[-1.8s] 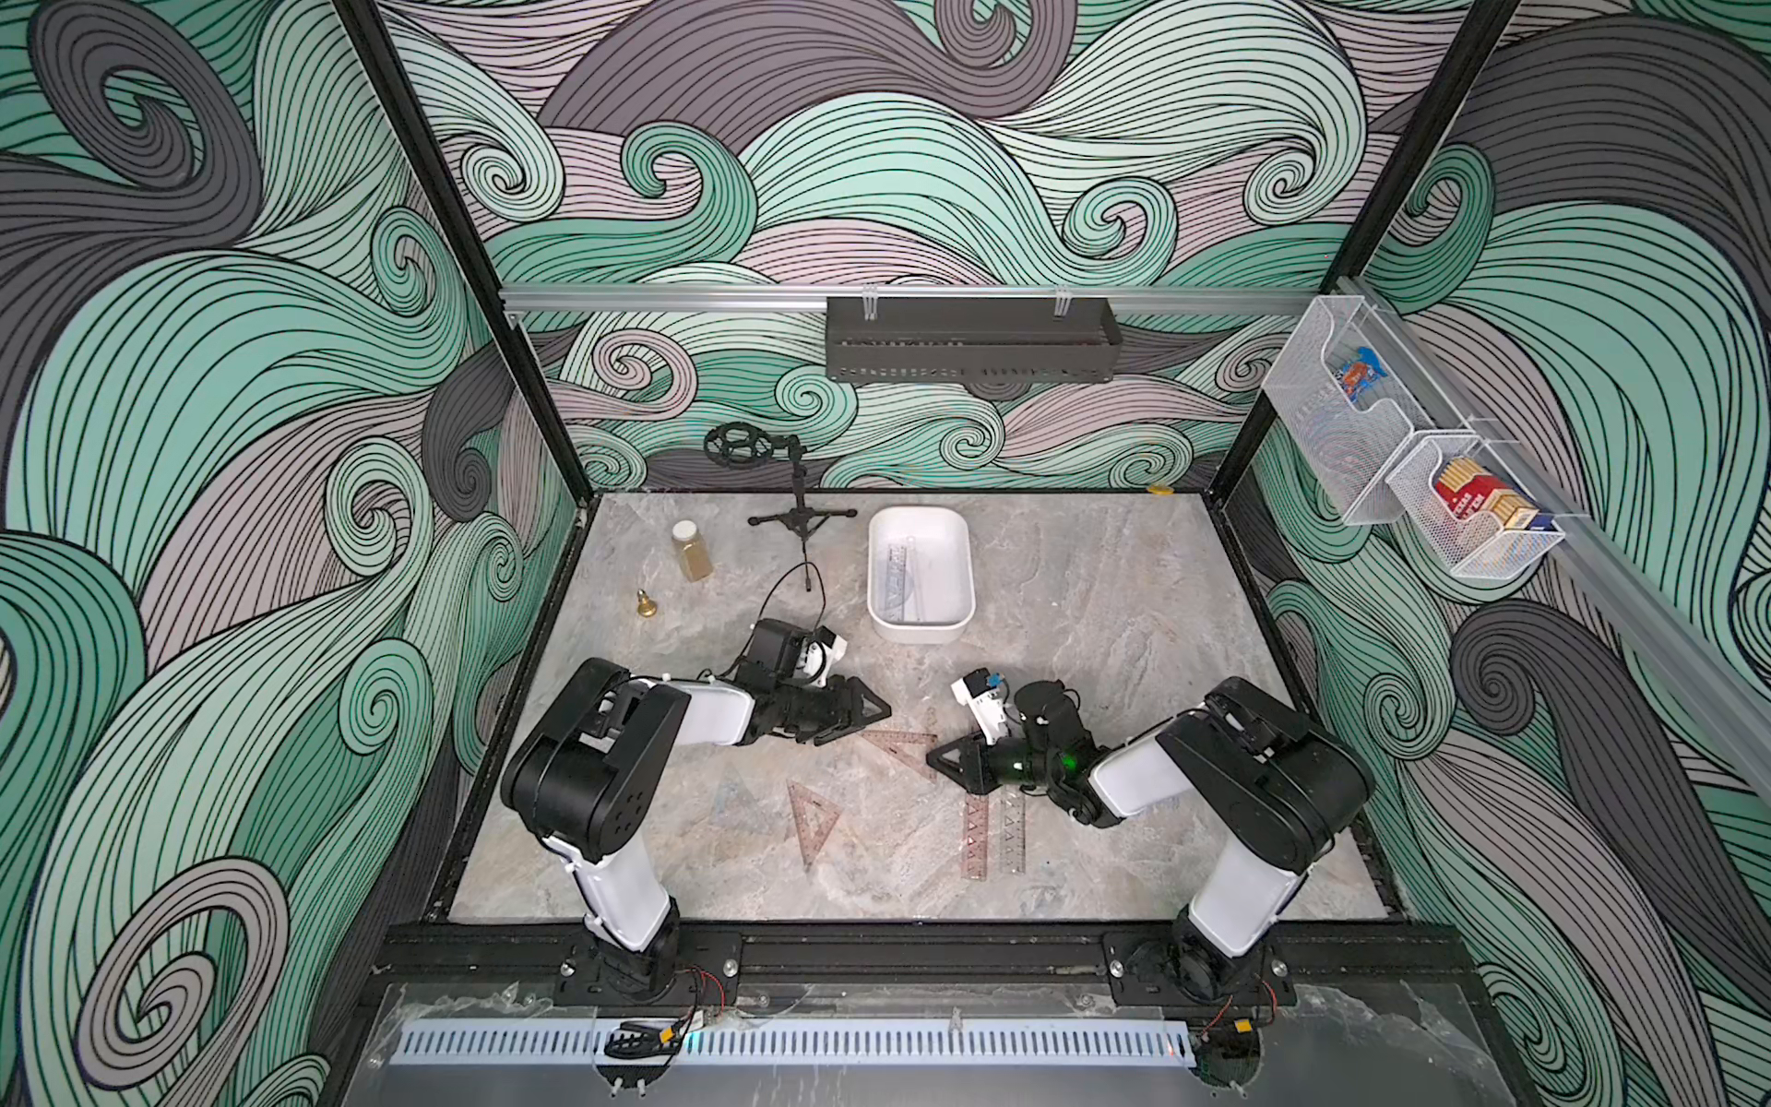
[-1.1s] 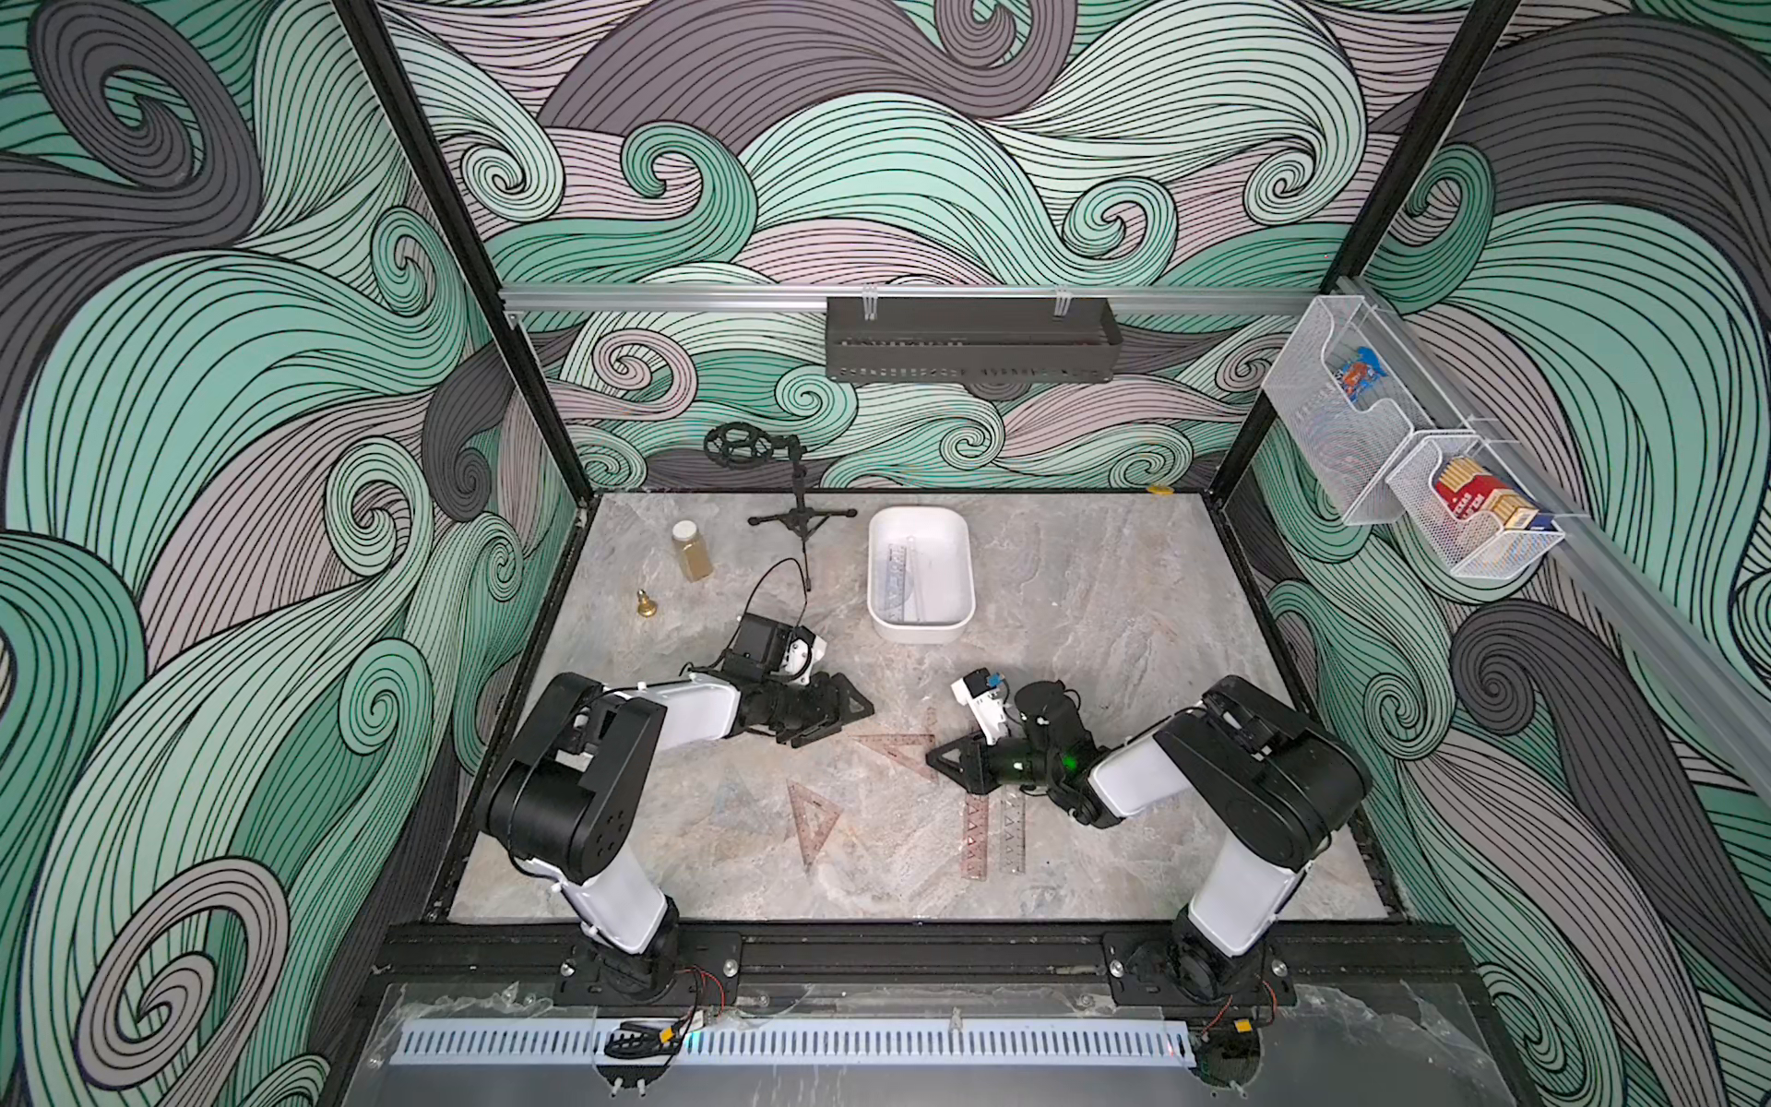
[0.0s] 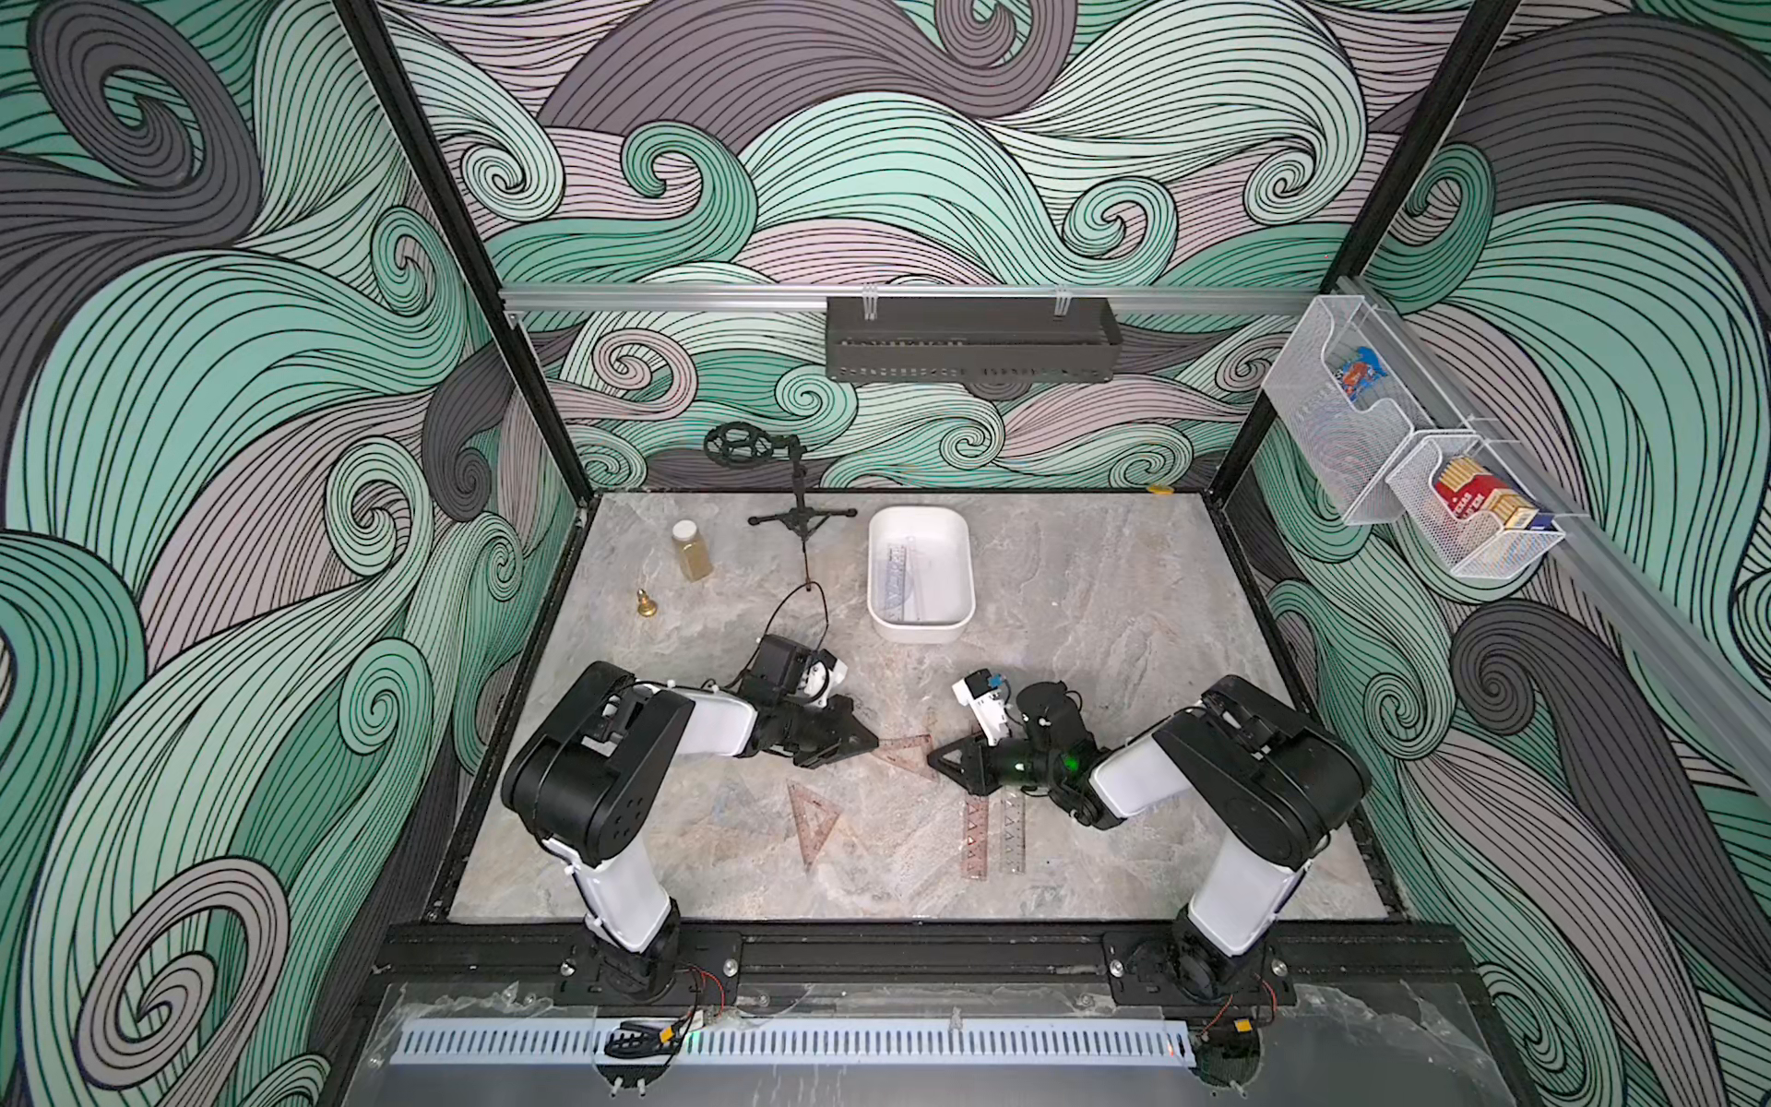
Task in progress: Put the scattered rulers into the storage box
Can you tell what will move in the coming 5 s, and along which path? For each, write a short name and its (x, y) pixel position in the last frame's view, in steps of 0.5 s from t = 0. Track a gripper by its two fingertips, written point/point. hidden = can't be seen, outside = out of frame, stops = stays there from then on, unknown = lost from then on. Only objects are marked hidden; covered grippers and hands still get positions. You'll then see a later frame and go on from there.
pink triangle ruler: (905, 750) (918, 711) (929, 680) (924, 556) (918, 570) (911, 583) stops
pink straight ruler: (977, 800) (977, 800) (977, 800) (977, 800) (977, 800) (977, 800) (977, 800) (977, 800) (956, 795) (940, 794) (921, 790)
robot's left gripper: (875, 747)/(877, 746) (894, 688)/(895, 687) (899, 682)/(900, 681) (876, 663)/(906, 653) (861, 682)/(893, 671) (859, 691)/(891, 679) (865, 713)/(898, 700) (873, 761)/(908, 749) (864, 763)/(899, 750) stops
robot's right gripper: (928, 762)/(933, 760) (938, 710)/(960, 705) (940, 689)/(942, 690) (935, 550)/(937, 551) (915, 551)/(918, 551) (906, 562)/(919, 563) (955, 671)/(978, 668) (974, 788)/(999, 784) (940, 788)/(962, 783) (937, 791)/(956, 785) (911, 809)/(926, 803)

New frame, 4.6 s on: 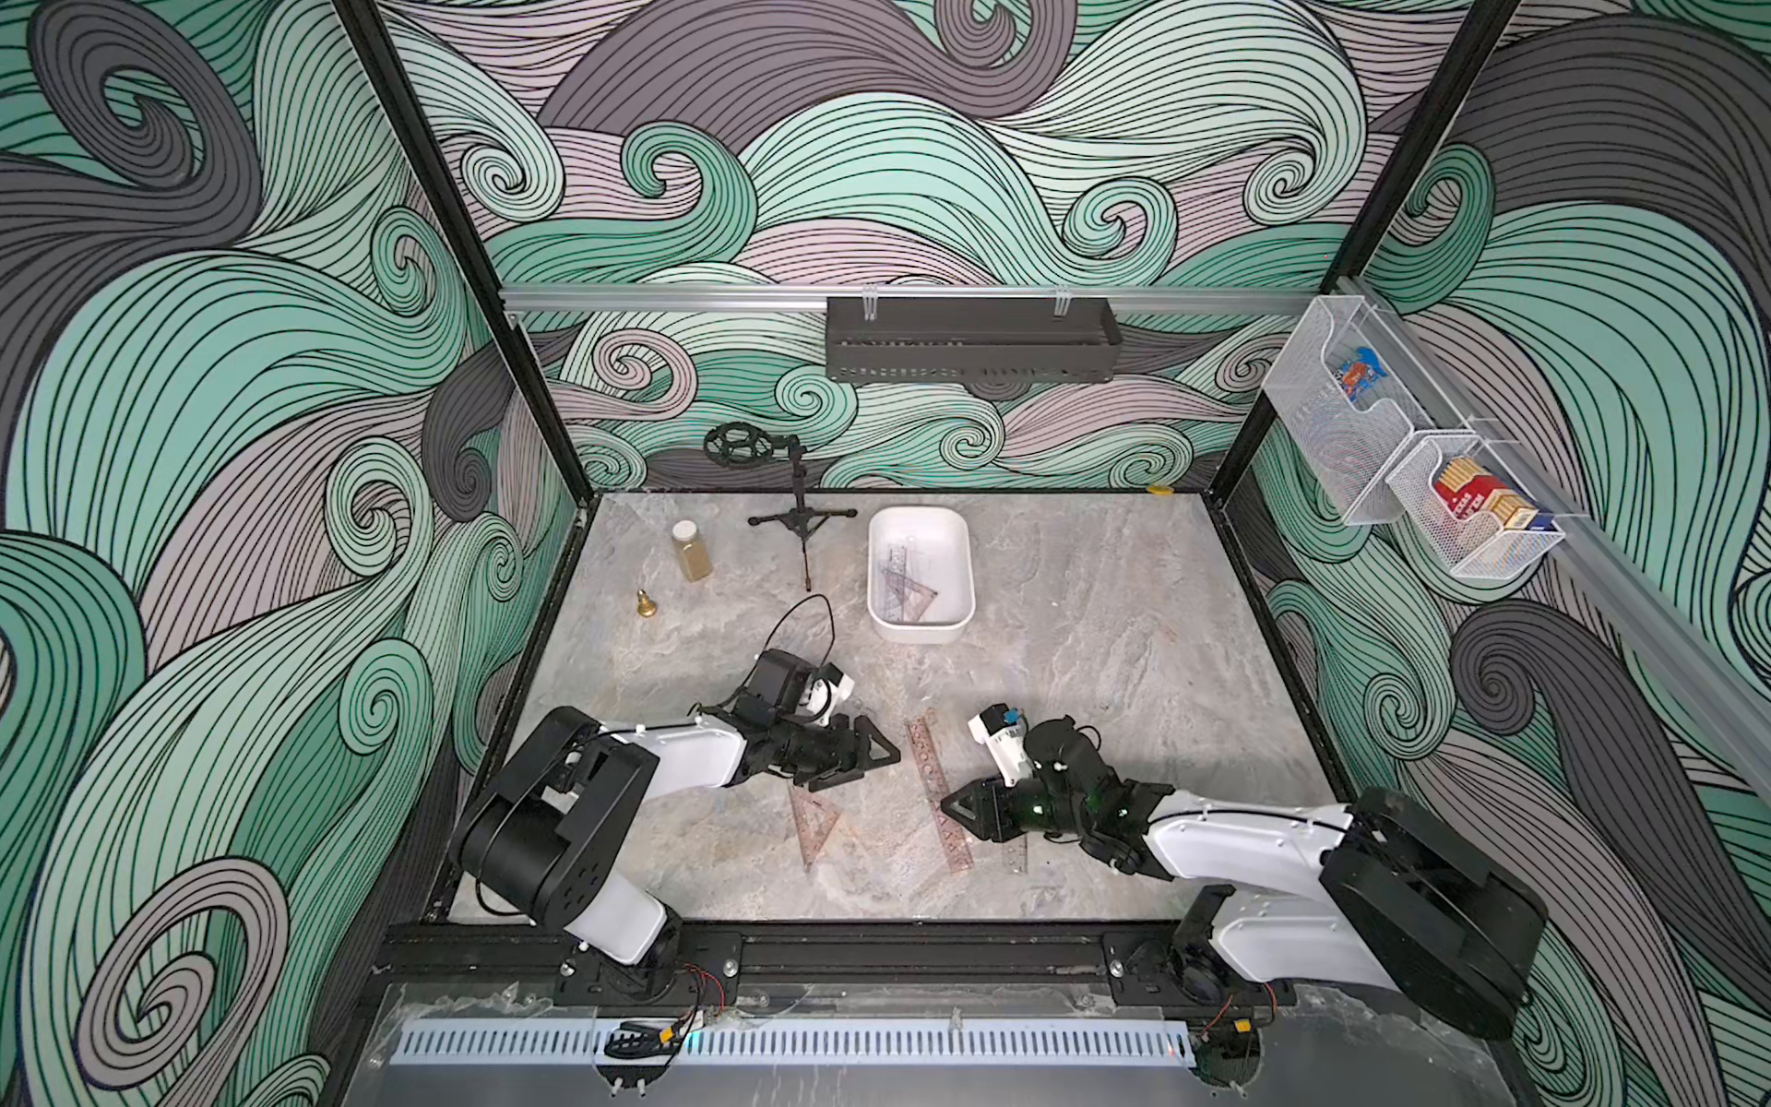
pink straight ruler: (938, 794) (915, 788) (908, 786) (908, 786) (908, 786) (912, 786) (928, 784) (936, 784) (930, 789) (952, 665) (950, 573)
robot's left gripper: (864, 772)/(898, 757) (865, 771)/(896, 756) (872, 768)/(898, 756) (878, 762)/(903, 750) (888, 760)/(913, 749) (901, 763)/(921, 753) (909, 769)/(924, 762) (911, 768)/(926, 761) (919, 769)/(921, 767) (946, 685)/(948, 684) (981, 514)/(983, 514)
robot's right gripper: (942, 808)/(960, 802) (908, 799)/(921, 794) (915, 750)/(918, 749) (913, 756)/(915, 755) (914, 764)/(916, 763) (914, 758)/(916, 757) (931, 754)/(936, 753) (920, 755)/(925, 754) (922, 756)/(926, 756) (950, 713)/(955, 711) (977, 698)/(982, 697)

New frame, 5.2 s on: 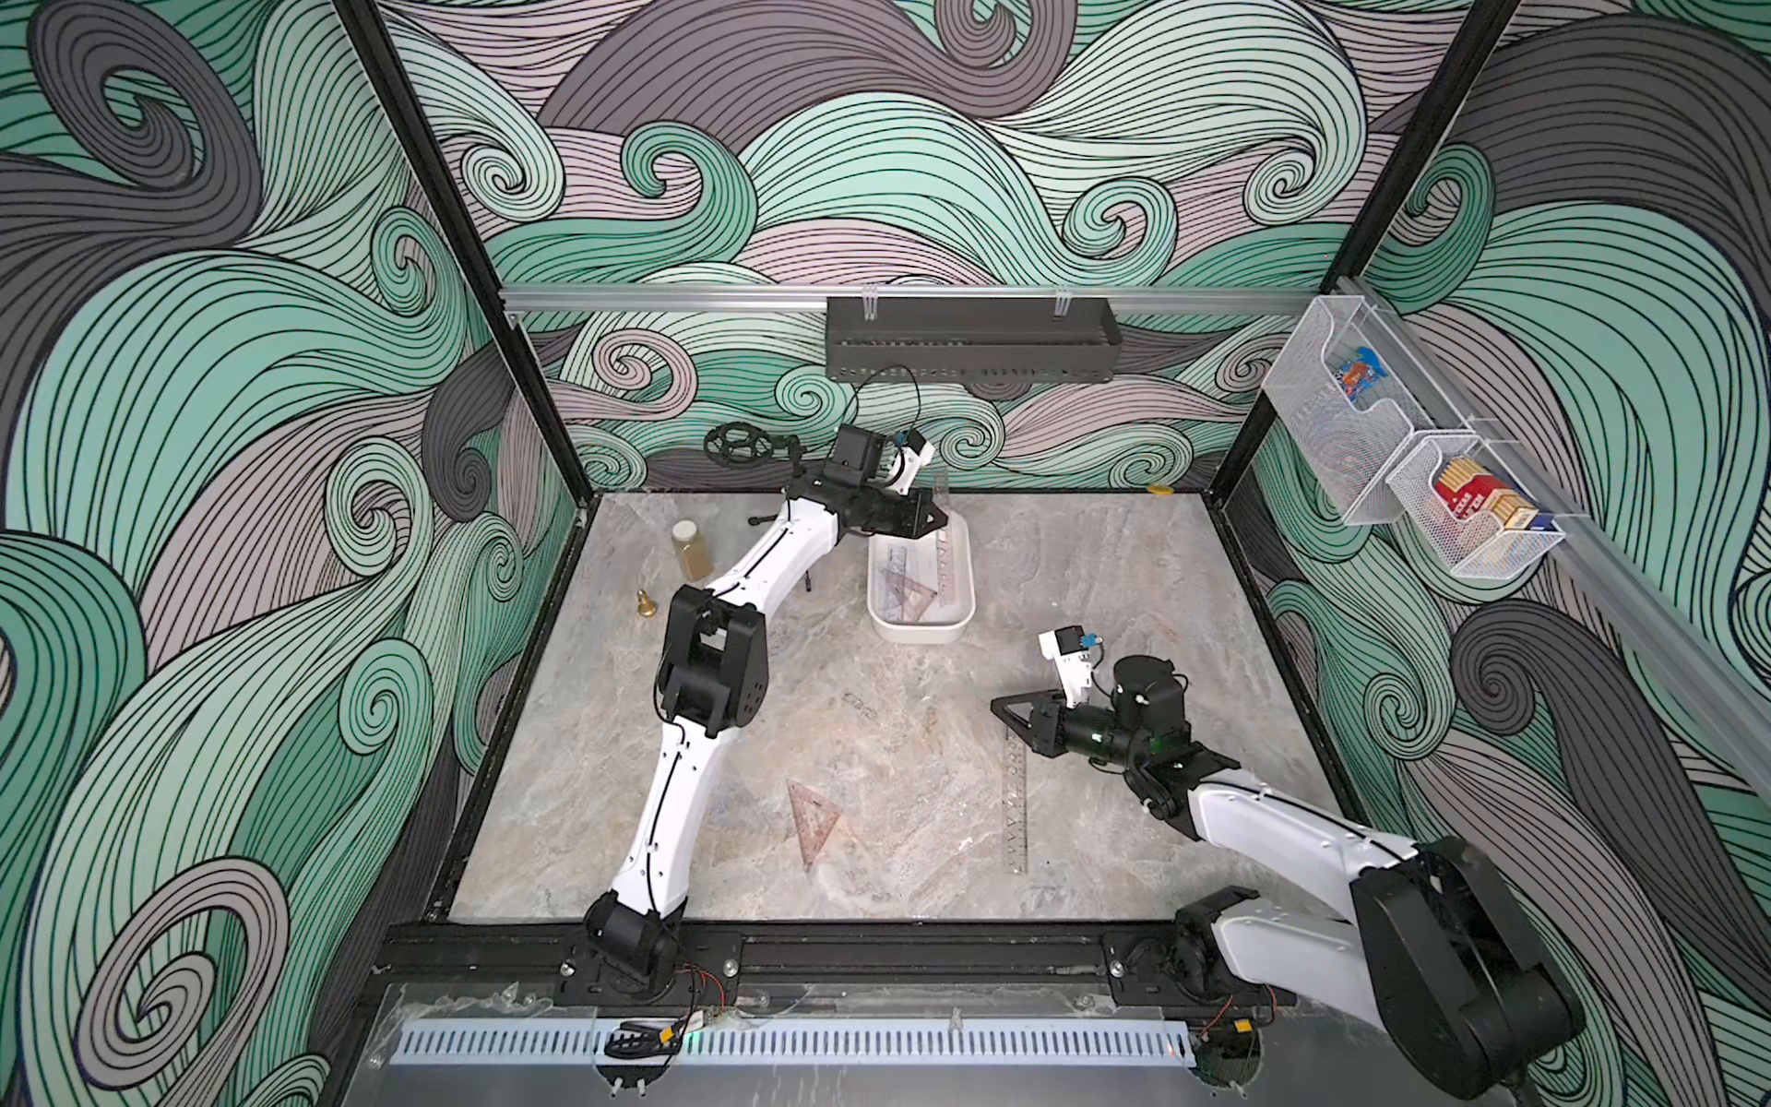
clear straight ruler: (1013, 797) (1013, 797) (1013, 797) (1013, 797) (994, 791) (962, 785) (929, 780) (918, 780) (910, 780) stops
robot's left gripper: (946, 520)/(948, 520) (939, 529)/(941, 529) (937, 550)/(943, 550) (905, 548)/(937, 549) (887, 688)/(923, 688) (844, 752)/(878, 746) (868, 772)/(899, 764) (869, 758)/(893, 749) (872, 751)/(897, 740) (878, 747)/(905, 735) (887, 748)/(903, 741)
robot's right gripper: (991, 705)/(995, 704) (994, 709)/(999, 708) (993, 714)/(998, 713) (997, 721)/(1010, 721) (995, 782)/(1024, 784) (925, 762)/(950, 761) (937, 814)/(954, 809) (921, 767)/(925, 766) (911, 757)/(913, 757) stops

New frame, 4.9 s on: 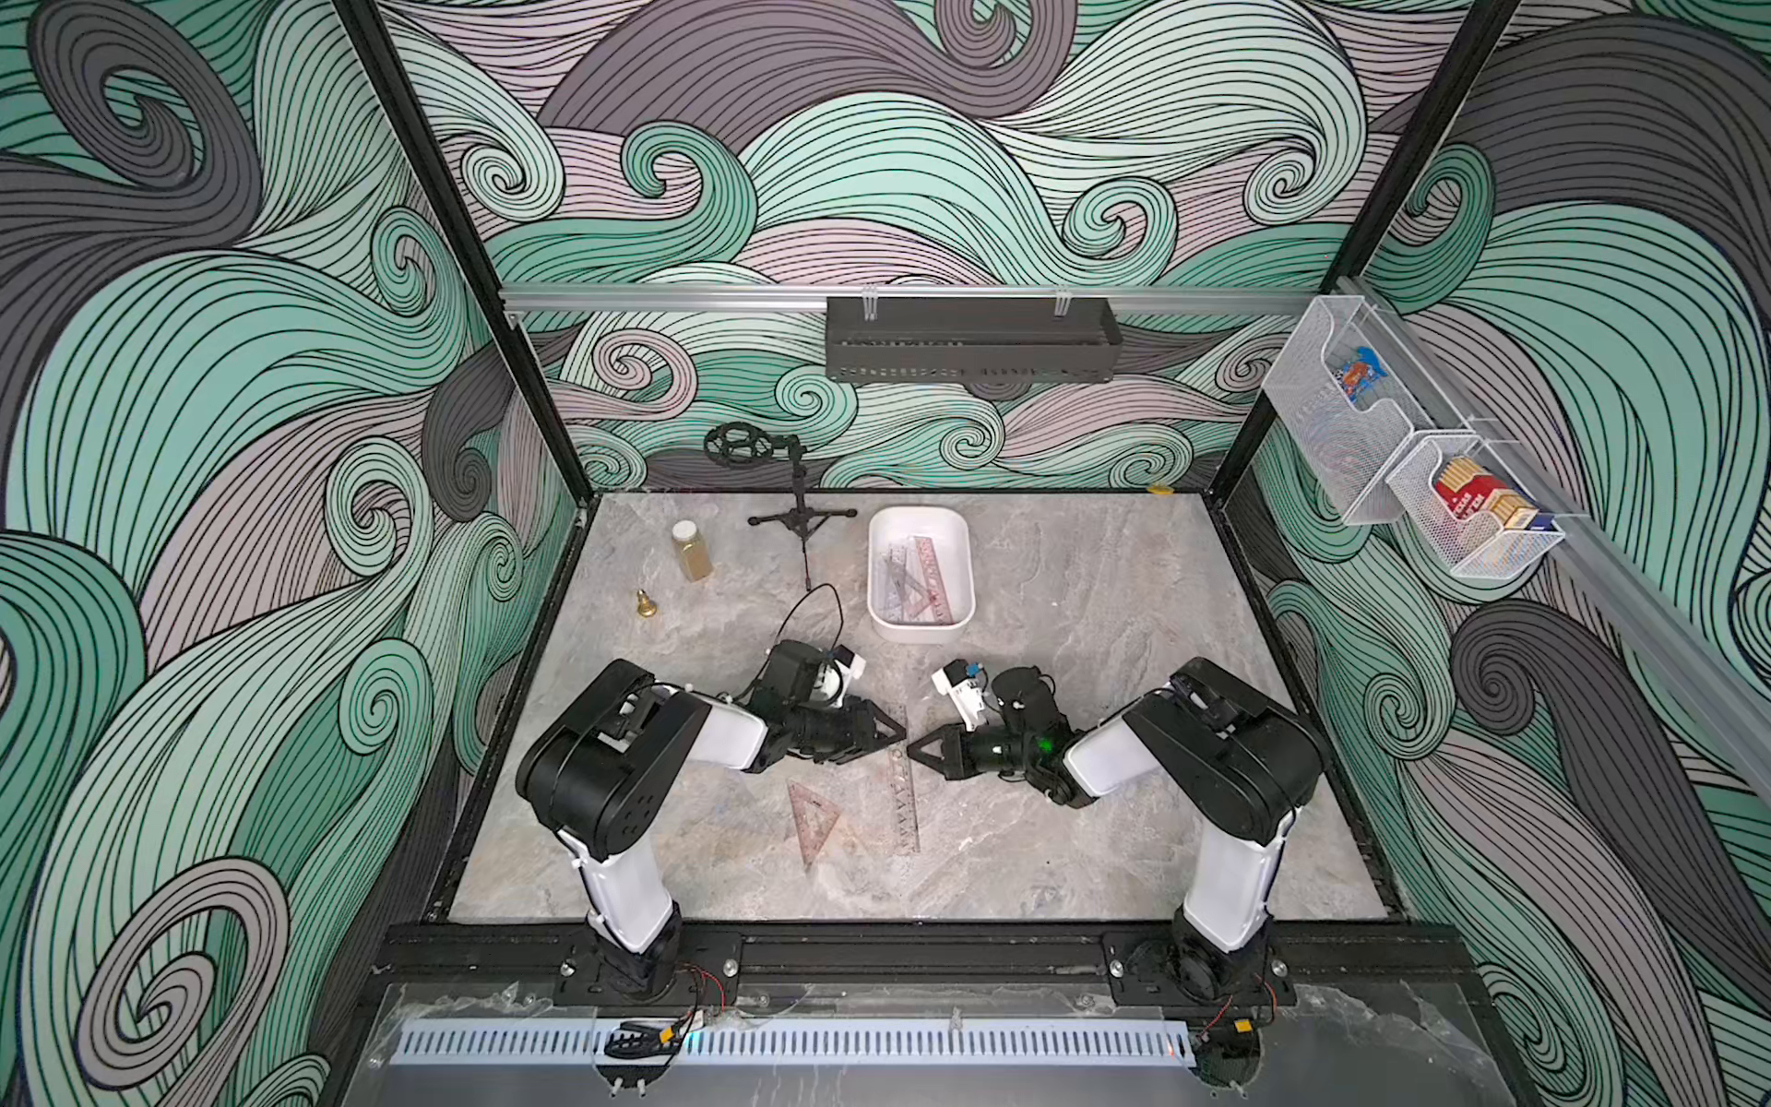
clear straight ruler: (902, 780) (903, 774) (906, 764) (916, 742) (927, 714) (916, 576) (900, 578) stops
robot's left gripper: (886, 747)/(903, 739) (891, 748)/(903, 742) (904, 750)/(906, 749) (914, 700)/(916, 699) (922, 666)/(923, 664) (858, 635)/(883, 619) (821, 673)/(851, 657) (817, 671)/(847, 654) (802, 686)/(834, 668) (756, 716)/(795, 692) (738, 718)/(775, 689)
robot's right gripper: (910, 752)/(911, 752) (913, 746)/(914, 746) (915, 747)/(917, 747) (923, 720)/(932, 720) (916, 700)/(918, 701) (916, 580)/(917, 581) (898, 554)/(900, 554) (888, 573)/(896, 573) (898, 574)/(912, 572) (839, 787)/(862, 757) (817, 809)/(844, 766)

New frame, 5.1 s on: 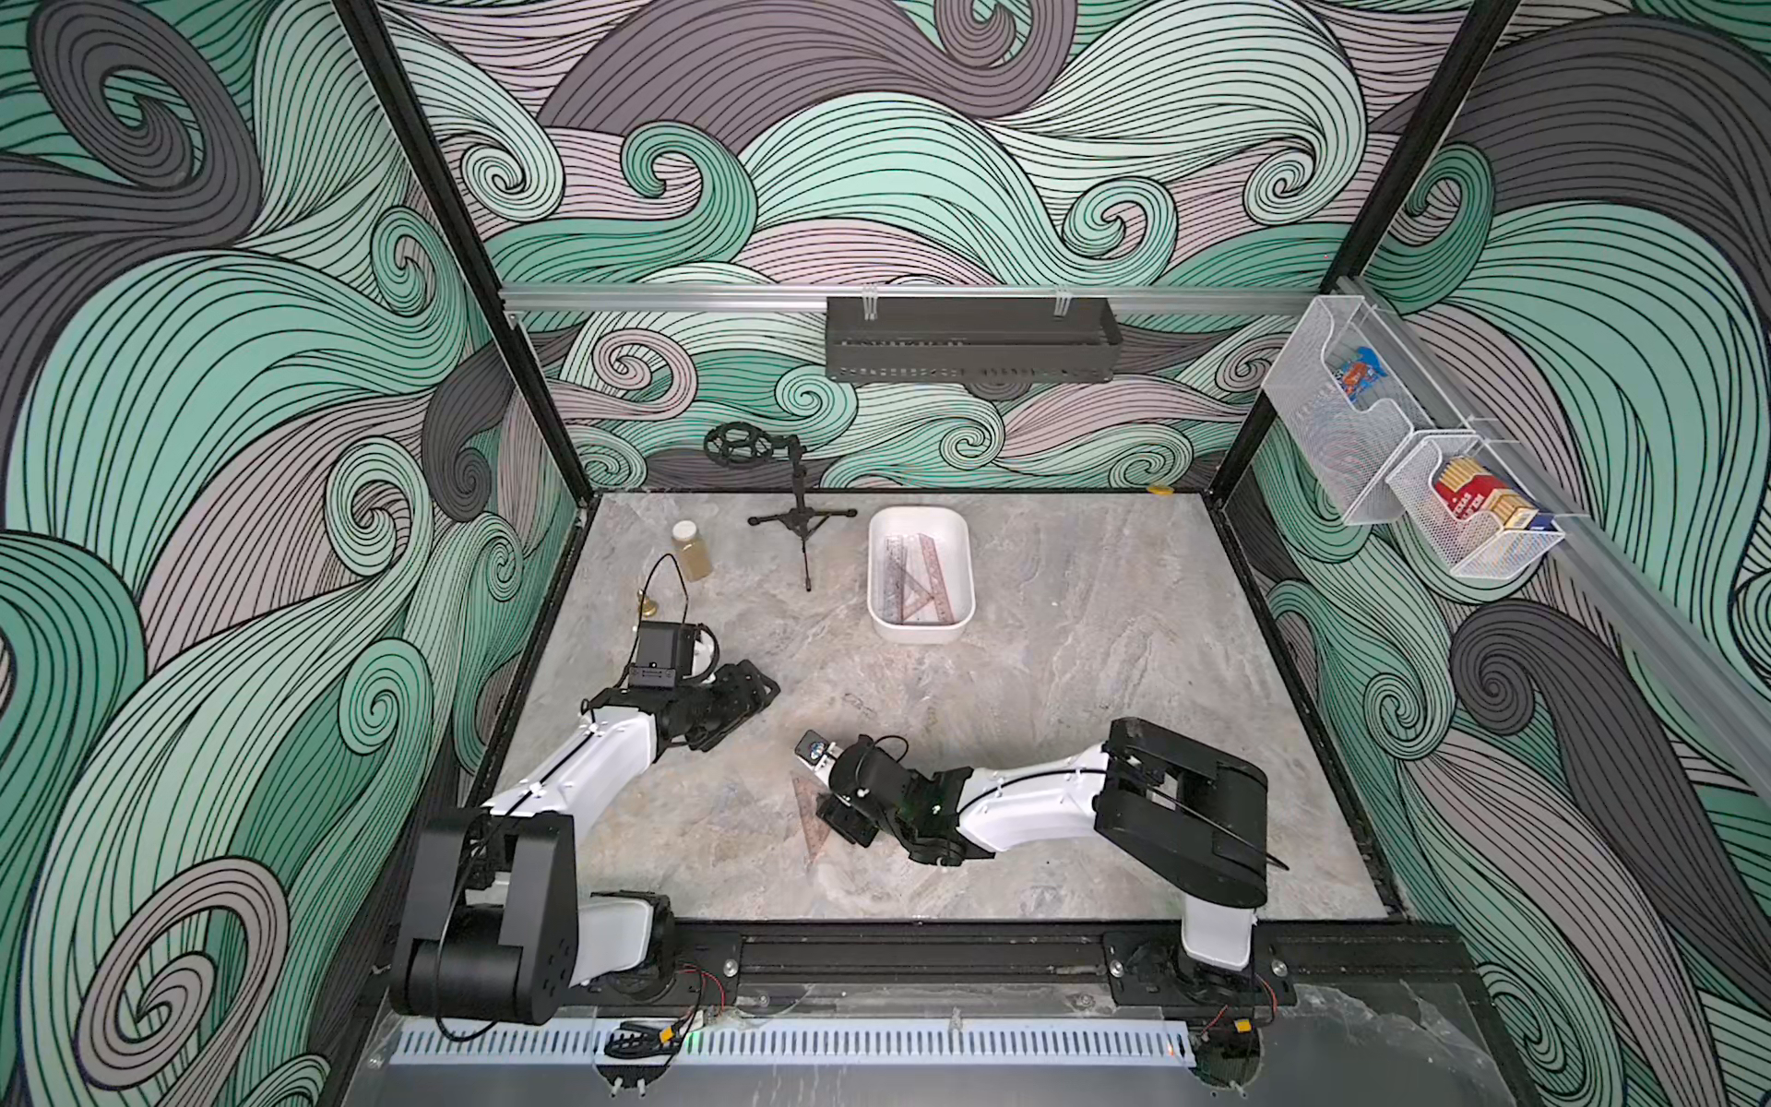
pink triangle ruler: (814, 808) (855, 761) (841, 769) (880, 764) (891, 753) stops
robot's left gripper: (741, 717)/(777, 688) (777, 759)/(810, 732) (842, 775)/(877, 758) (886, 783)/(922, 771) (854, 744)/(888, 727) (837, 735)/(870, 717) stops
robot's right gripper: (823, 799)/(851, 758) (861, 737)/(892, 702) (916, 751)/(945, 732) (926, 742)/(948, 729) (908, 730)/(910, 728) (907, 745)/(908, 744) stops

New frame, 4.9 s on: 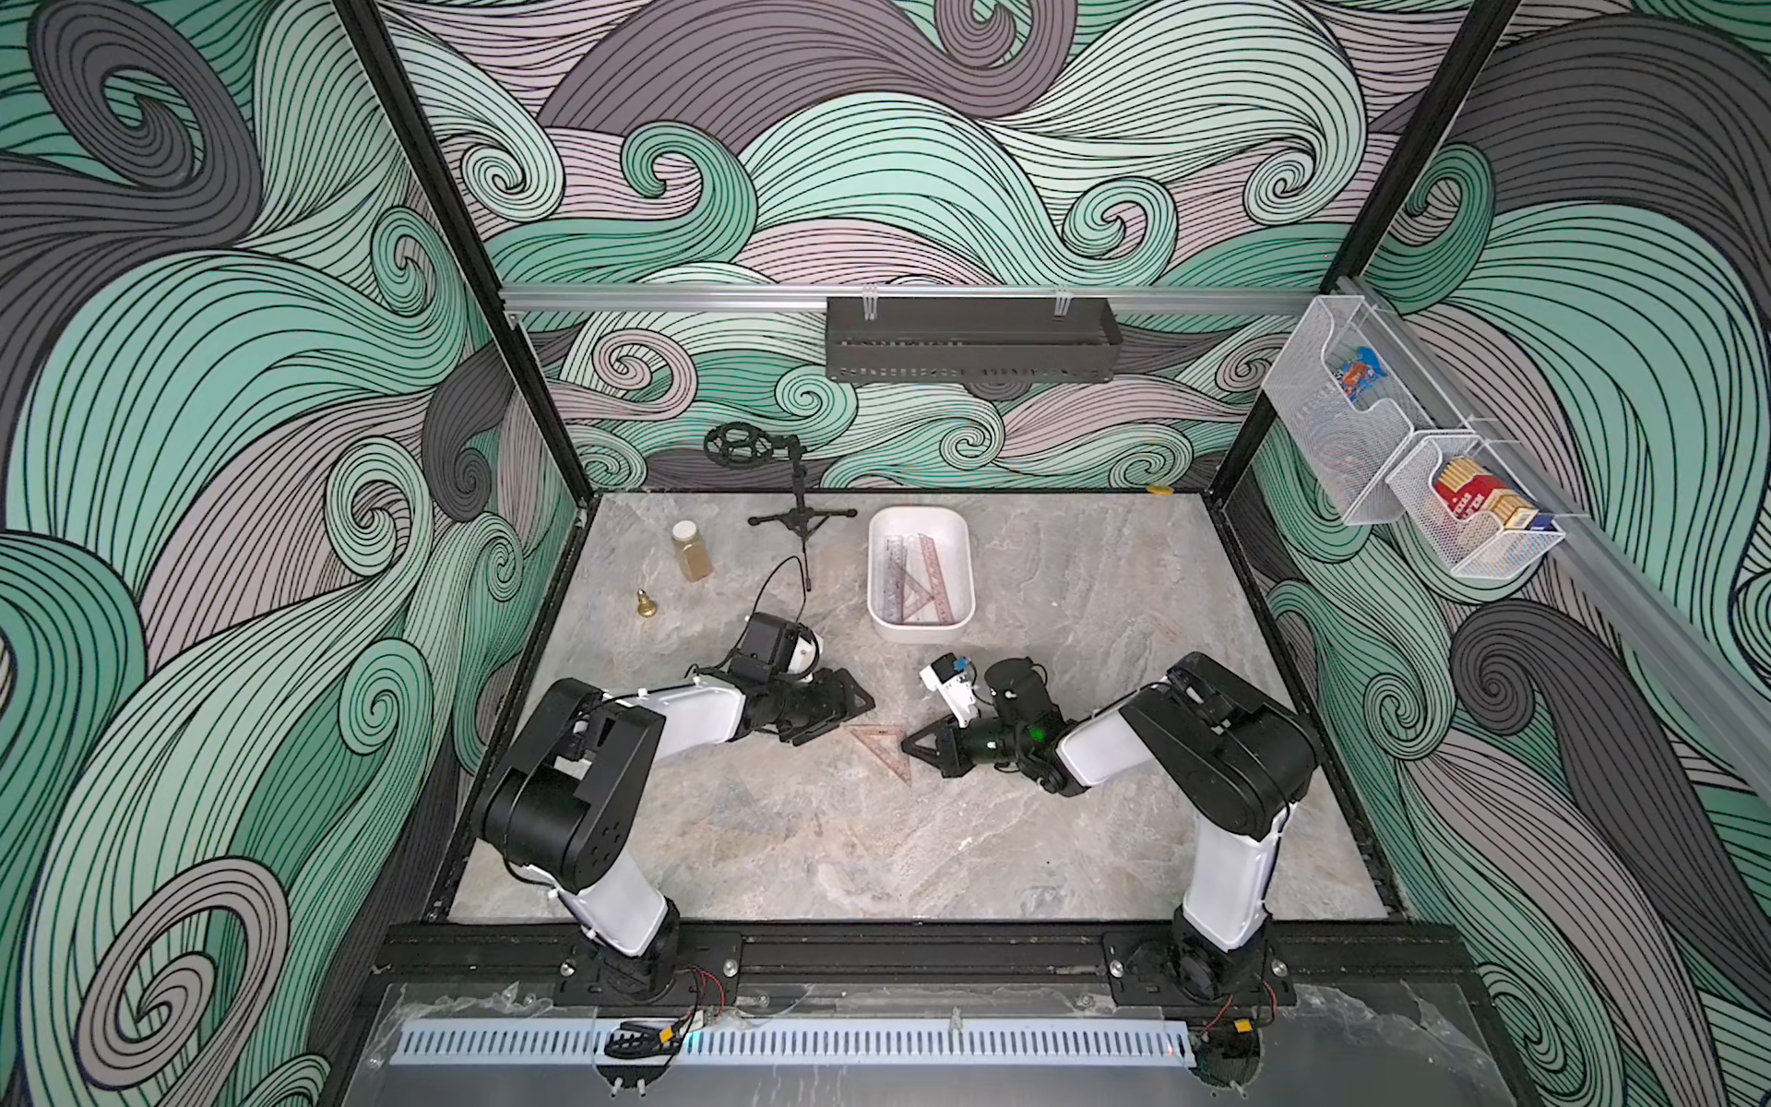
pink triangle ruler: (883, 747) (883, 747) (885, 747) (909, 729) (918, 706) (910, 657) (901, 603) (900, 581) stops
robot's left gripper: (836, 722)/(871, 704) (847, 727)/(880, 710) (860, 735)/(874, 727) (887, 711)/(889, 711) (903, 697)/(904, 696) (824, 651)/(858, 638) (775, 662)/(816, 645) (763, 664)/(805, 645) (681, 690)/(720, 657) stops
robot's right gripper: (904, 748)/(905, 748) (904, 748)/(905, 748) (903, 748)/(905, 747) (919, 724)/(930, 720) (924, 709)/(924, 709) (931, 562)/(933, 563) (893, 560)/(896, 562) (885, 554)/(910, 560) (789, 721)/(817, 697) (735, 788)/(764, 740) (772, 784)/(801, 737)

